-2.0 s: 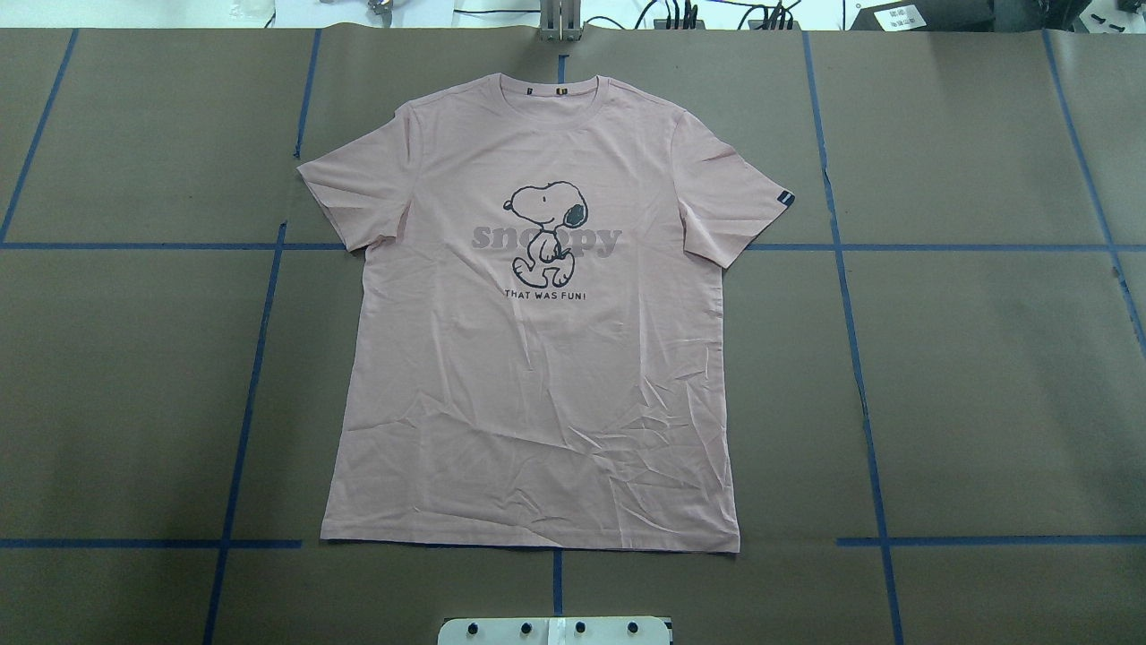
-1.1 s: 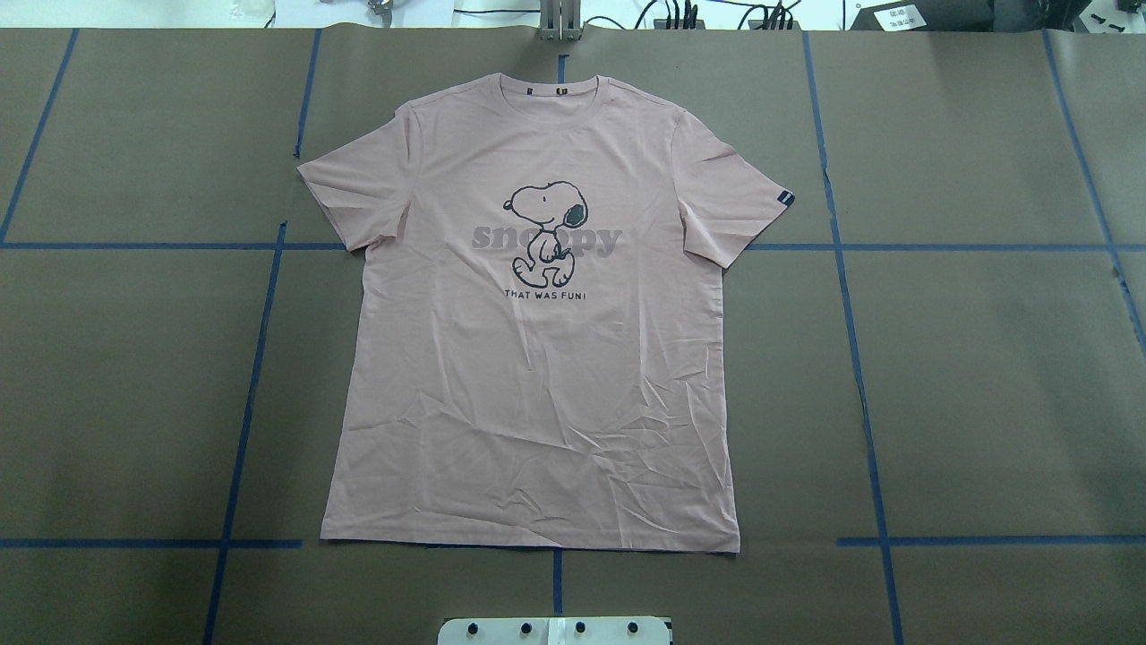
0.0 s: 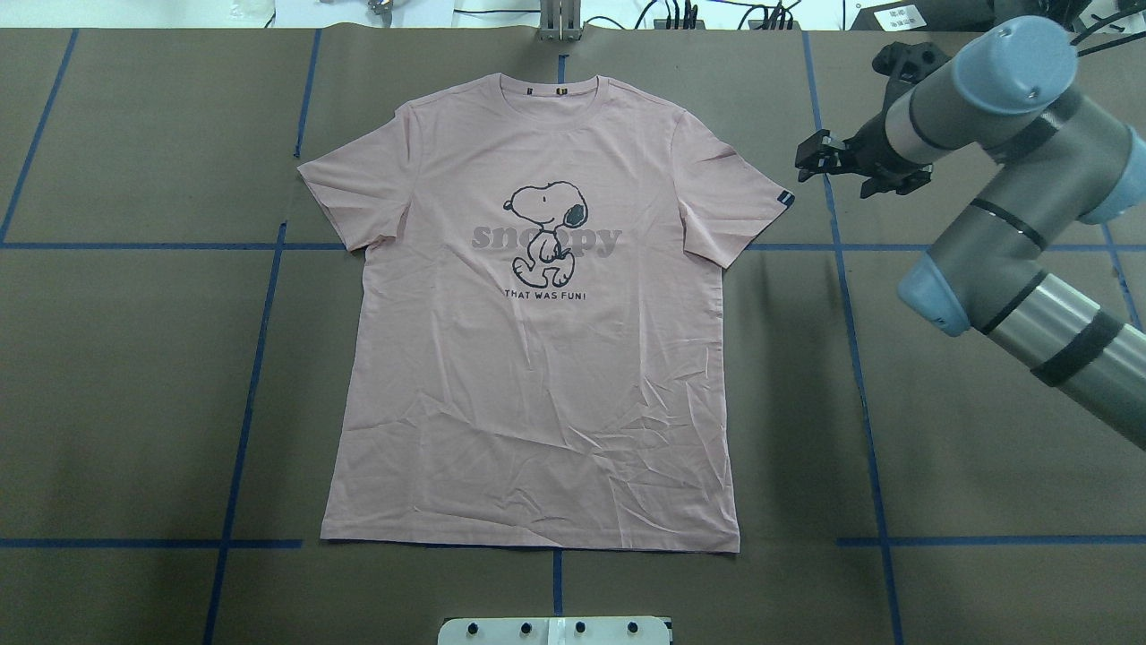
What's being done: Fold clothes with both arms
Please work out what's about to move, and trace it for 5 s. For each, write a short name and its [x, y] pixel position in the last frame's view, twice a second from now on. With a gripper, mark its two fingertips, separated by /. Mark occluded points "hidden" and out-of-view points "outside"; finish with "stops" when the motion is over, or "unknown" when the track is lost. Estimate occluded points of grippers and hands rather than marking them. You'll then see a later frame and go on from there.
robot's left gripper: outside outside outside outside outside outside outside outside outside [1, 183]/[58, 188] [175, 177]/[236, 170]
robot's right gripper: [799, 181]/[855, 196] [773, 184]/[816, 197] [768, 187]/[808, 198] [766, 190]/[801, 199] [768, 196]/[795, 203] [769, 192]/[770, 193] [708, 170]/[709, 170] [661, 163]/[667, 164] [635, 152]/[685, 162] [725, 171]/[784, 188] [830, 200]/[887, 222]

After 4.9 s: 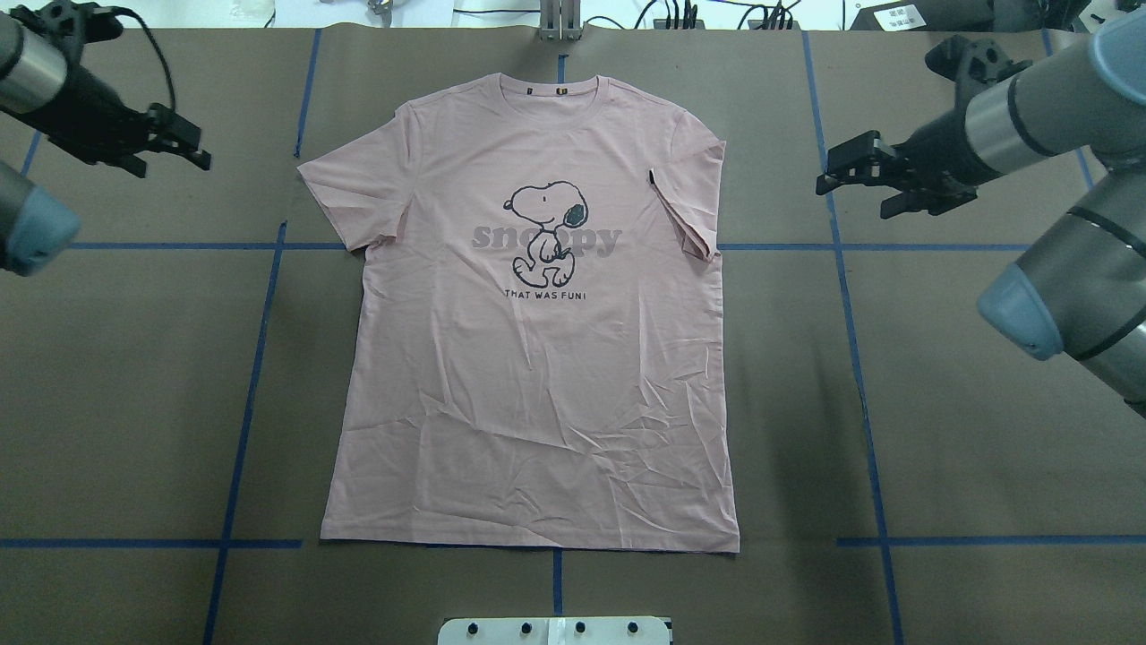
robot's left gripper: [143, 174]/[203, 169] [259, 187]/[316, 179] [282, 183]/[322, 177] [292, 177]/[325, 172] [303, 178]/[318, 176] [329, 160]/[329, 160] [403, 155]/[404, 155] [432, 156]/[433, 156] [434, 164]/[446, 160] [419, 169]/[460, 150] [383, 214]/[425, 192]
robot's right gripper: [814, 194]/[872, 215] [871, 229]/[927, 252] [883, 240]/[940, 263] [884, 240]/[941, 263] [883, 239]/[939, 262] [882, 239]/[939, 262] [880, 238]/[937, 261] [878, 239]/[935, 262] [871, 238]/[928, 260] [792, 271]/[851, 287] [695, 365]/[753, 392]

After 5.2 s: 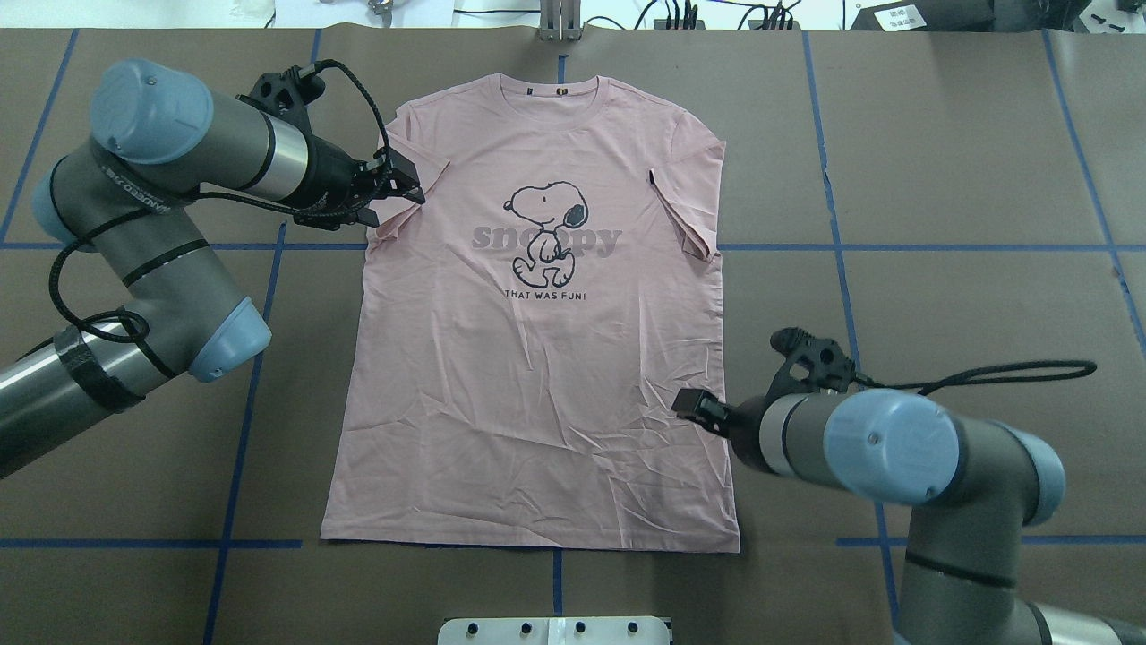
robot's left gripper: [380, 219]/[422, 198] [369, 226]/[412, 205] [367, 228]/[410, 207] [367, 229]/[410, 207] [370, 227]/[413, 205] [352, 288]/[404, 264] [350, 431]/[405, 403] [323, 504]/[377, 480] [310, 530]/[360, 510] [320, 531]/[342, 522] [334, 531]/[334, 530]
robot's right gripper: [683, 410]/[739, 441] [686, 509]/[742, 544] [700, 532]/[751, 565] [708, 537]/[746, 562] [725, 543]/[726, 544] [720, 528]/[721, 528] [719, 533]/[720, 534] stops

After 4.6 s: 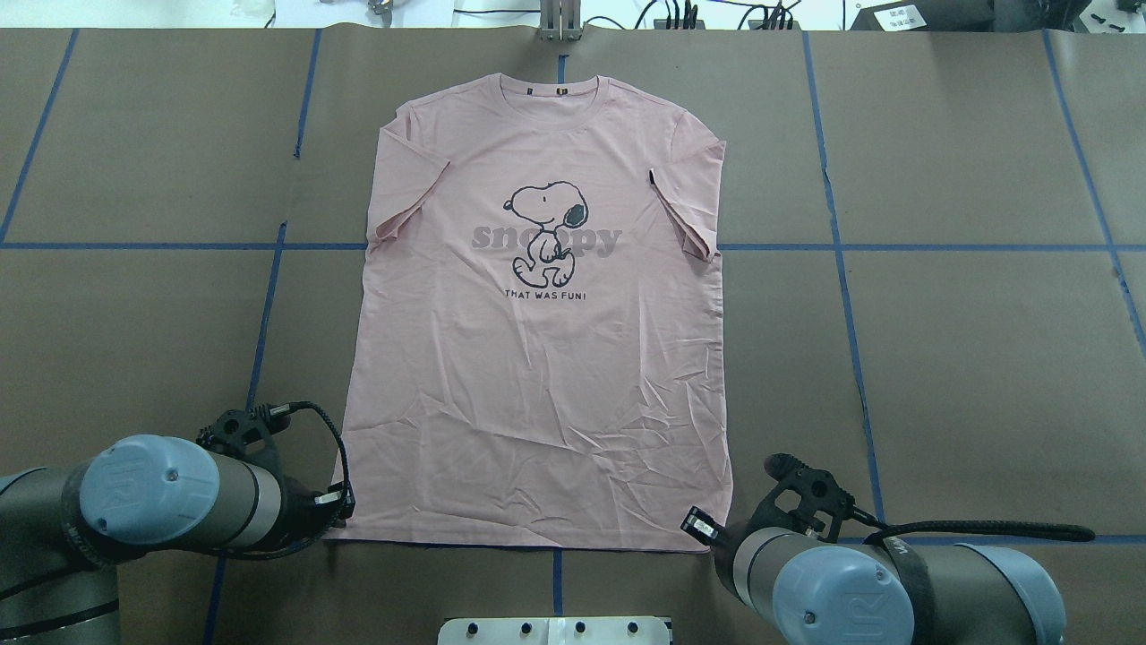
pink Snoopy T-shirt: [541, 321] [542, 322] [553, 360] [550, 333] [543, 290] [538, 252] [544, 241] stops
robot's left gripper: [325, 529]/[336, 525] [338, 535]/[339, 535] [343, 577]/[344, 577] [368, 472]/[368, 472] [339, 273]/[339, 273] [321, 202]/[322, 201] [349, 159]/[349, 159] [354, 154]/[354, 154] [367, 161]/[367, 161] [369, 157]/[371, 156] [330, 153]/[376, 131]
robot's right gripper: [712, 539]/[713, 540] [717, 537]/[718, 538] [777, 570]/[778, 570] [748, 464]/[749, 464] [717, 299]/[718, 299] [728, 204]/[729, 205] [706, 162]/[707, 162] [708, 157]/[708, 157] [711, 150]/[712, 150] [699, 155]/[717, 163] [685, 146]/[738, 166]

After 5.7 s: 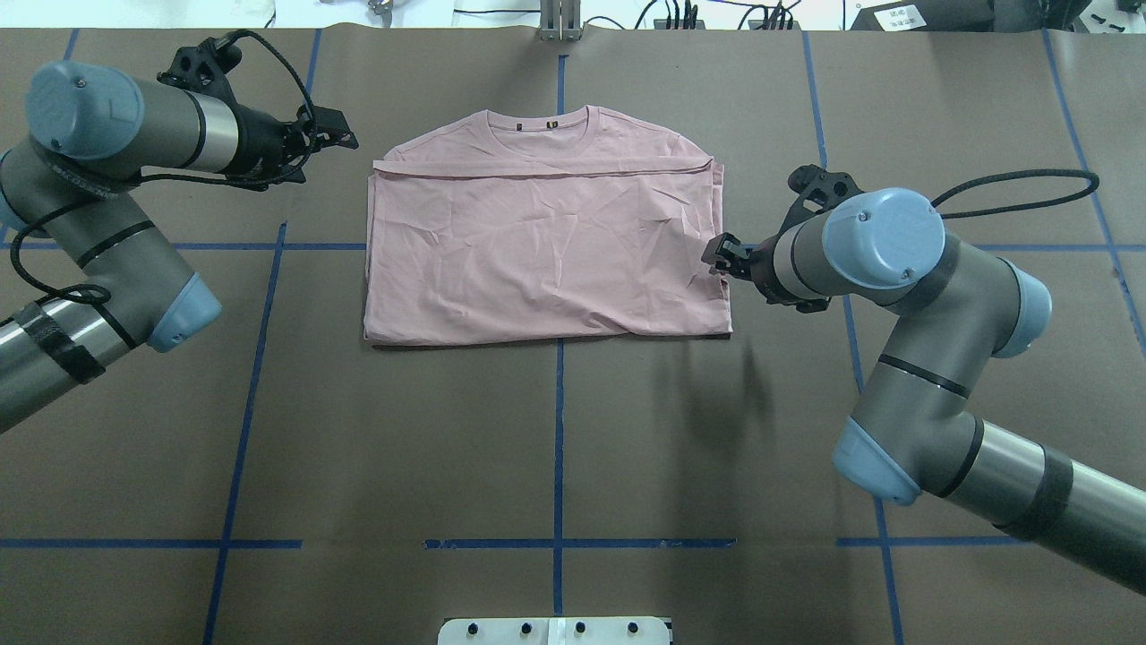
pink Snoopy T-shirt: [546, 233] [546, 233] [546, 233] [546, 233] [554, 246] [592, 315] [631, 384] [663, 439] stops
robot's left gripper: [306, 175]/[355, 144] [310, 178]/[358, 145] [308, 180]/[356, 148] [309, 180]/[356, 148] [310, 179]/[358, 147] [318, 172]/[365, 139] [331, 177]/[377, 138] [362, 272]/[412, 230] [387, 394]/[443, 361] [413, 426]/[454, 405] [421, 425]/[458, 407]
robot's right gripper: [712, 270]/[766, 298] [713, 307]/[745, 327] [704, 322]/[738, 341] [708, 327]/[729, 339] [719, 332]/[719, 332] [745, 394]/[745, 394] [778, 593]/[779, 593] [750, 642]/outside [687, 497]/[758, 544] [698, 433]/[763, 481] [696, 427]/[759, 474]

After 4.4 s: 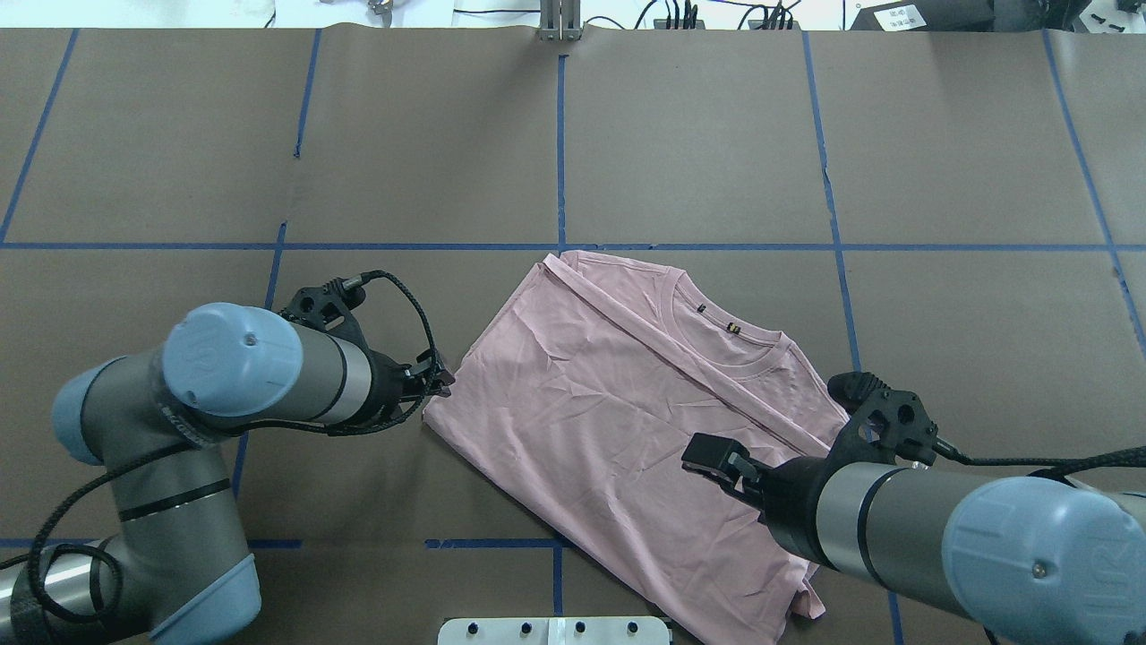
pink Snoopy T-shirt: [663, 439] [663, 439] [663, 439] [639, 416] [596, 374] [555, 335] [544, 322] stops
robot's left gripper: [409, 422]/[451, 400] [419, 425]/[459, 405] [427, 422]/[447, 412] [424, 410]/[424, 410] [405, 303]/[405, 303] [417, 154]/[418, 154] [396, 138]/[421, 128] [366, 169]/[407, 151] [369, 177]/[410, 157] [373, 185]/[415, 164] [369, 187]/[411, 166]
robot's right gripper: [697, 441]/[763, 489] [696, 427]/[759, 474] [695, 426]/[759, 474] [695, 426]/[758, 473] [697, 421]/[759, 469] [701, 412]/[763, 460] [661, 406]/[721, 453] [605, 425]/[660, 467] [609, 451]/[657, 485] [621, 463]/[655, 486] [624, 466]/[650, 485]

